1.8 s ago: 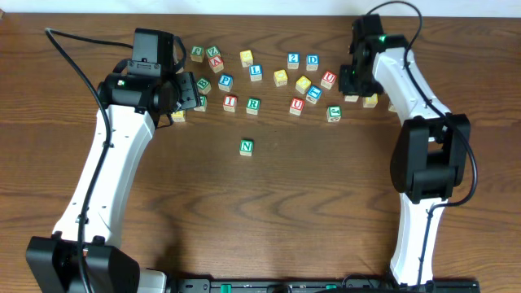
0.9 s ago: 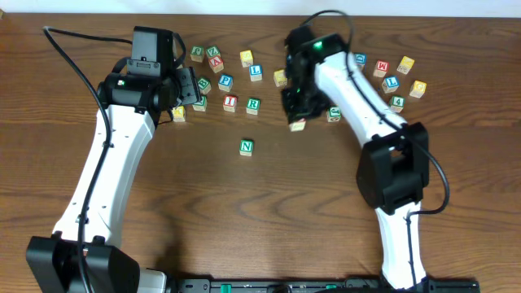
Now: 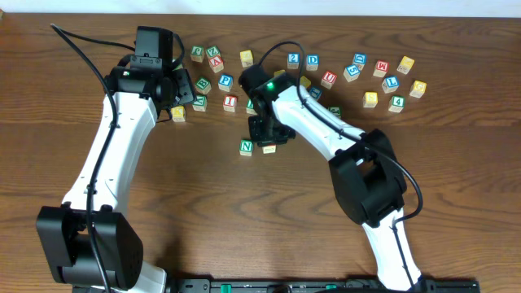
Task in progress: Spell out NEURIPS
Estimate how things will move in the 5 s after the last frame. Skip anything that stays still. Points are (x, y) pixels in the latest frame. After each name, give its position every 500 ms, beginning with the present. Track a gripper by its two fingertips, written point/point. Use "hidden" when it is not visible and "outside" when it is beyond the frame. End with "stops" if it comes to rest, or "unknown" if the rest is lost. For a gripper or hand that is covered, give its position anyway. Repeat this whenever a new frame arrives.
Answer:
red U block: hidden hidden hidden hidden (296, 106) (296, 106) (296, 106) (296, 106) (293, 115) (288, 129) (283, 144)
robot's right gripper: (264, 145)/(271, 144) (259, 148)/(272, 146) (259, 145)/(273, 144) (273, 106)/(289, 107) (287, 90)/(304, 92) (288, 98)/(304, 99) (288, 103)/(303, 104) (292, 105)/(299, 105) (292, 111)/(299, 111) (285, 142)/(291, 141) (279, 147)/(285, 147)

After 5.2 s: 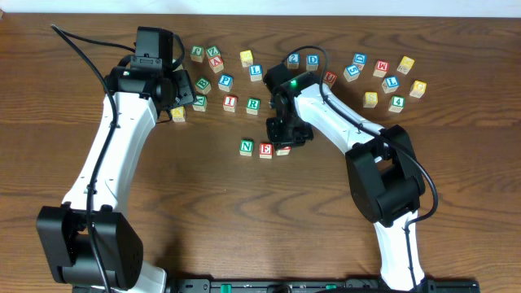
robot's right gripper: (279, 148)/(287, 147) (277, 150)/(289, 149) (278, 152)/(289, 151) (276, 142)/(287, 141) (275, 123)/(286, 122) (287, 98)/(299, 97) (306, 76)/(327, 75) (300, 65)/(336, 63) (297, 61)/(339, 58) (298, 59)/(338, 57) (305, 64)/(344, 63)

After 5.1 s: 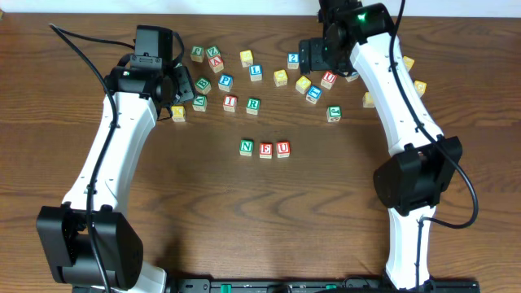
robot's left gripper: (165, 89)/(190, 82) (165, 89)/(190, 82) (165, 89)/(190, 82) (165, 89)/(190, 82) (165, 89)/(190, 82) (165, 88)/(190, 82) (166, 89)/(191, 82) (163, 93)/(188, 87) (153, 100)/(179, 93) stops
robot's right gripper: (306, 66)/(344, 64) (305, 68)/(343, 66) (303, 66)/(342, 65) (303, 66)/(341, 65) (302, 65)/(340, 63) (302, 65)/(340, 64) (298, 65)/(334, 66) (251, 82)/(281, 83) (243, 96)/(264, 97) (246, 103)/(262, 104) (253, 107)/(262, 107)

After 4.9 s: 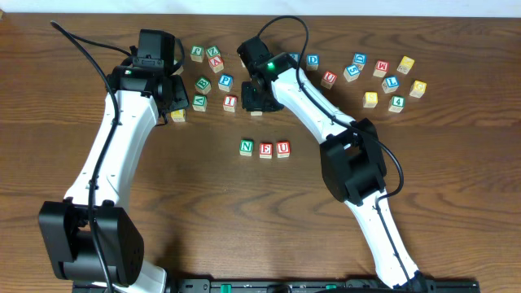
green R block: (256, 107) (260, 109) (261, 110) (261, 110) (261, 110) (261, 110) (263, 111) (265, 113) (280, 110) (301, 122) (305, 142)
robot's right gripper: (251, 106)/(261, 106) (258, 106)/(269, 106) (291, 100)/(301, 100) (295, 110)/(307, 109) (248, 99)/(267, 95) (250, 109)/(268, 106) (255, 110)/(265, 108) (259, 113)/(267, 112) (268, 104)/(276, 104) (303, 116)/(312, 116) (300, 143)/(308, 143)

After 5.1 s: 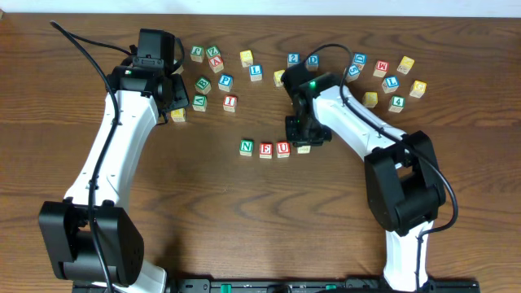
robot's right gripper: (299, 145)/(307, 145) (299, 147)/(307, 147) (298, 147)/(309, 147) (298, 147)/(309, 147) (294, 147)/(312, 147) (297, 146)/(310, 146) (313, 143)/(317, 143) (310, 166)/(310, 166) (307, 166)/(309, 166) (303, 162)/(306, 162) (302, 160)/(307, 159)

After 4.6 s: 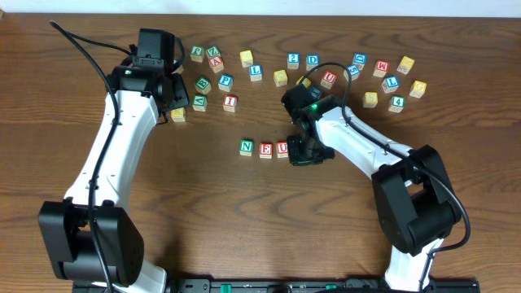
red E block: (265, 150) (265, 150) (265, 150) (265, 150) (265, 150) (265, 150) (265, 150) (262, 150) (256, 149) (253, 149) (250, 148)
red U block: (283, 149) (283, 149) (283, 149) (283, 149) (283, 149) (283, 149) (281, 149) (274, 150) (268, 150) (265, 151) (262, 149)
green R block: hidden hidden hidden hidden (301, 147) (299, 147) (293, 148) (286, 150) (280, 151) (278, 151) (275, 149)
robot's right gripper: (303, 162)/(306, 161) (302, 159)/(307, 159) (307, 161)/(311, 160) (306, 146)/(318, 144) (312, 150)/(322, 149) (309, 150)/(318, 150) (303, 152)/(313, 151) (296, 155)/(306, 154) (289, 155)/(299, 154) (287, 156)/(302, 155) (283, 152)/(299, 151)

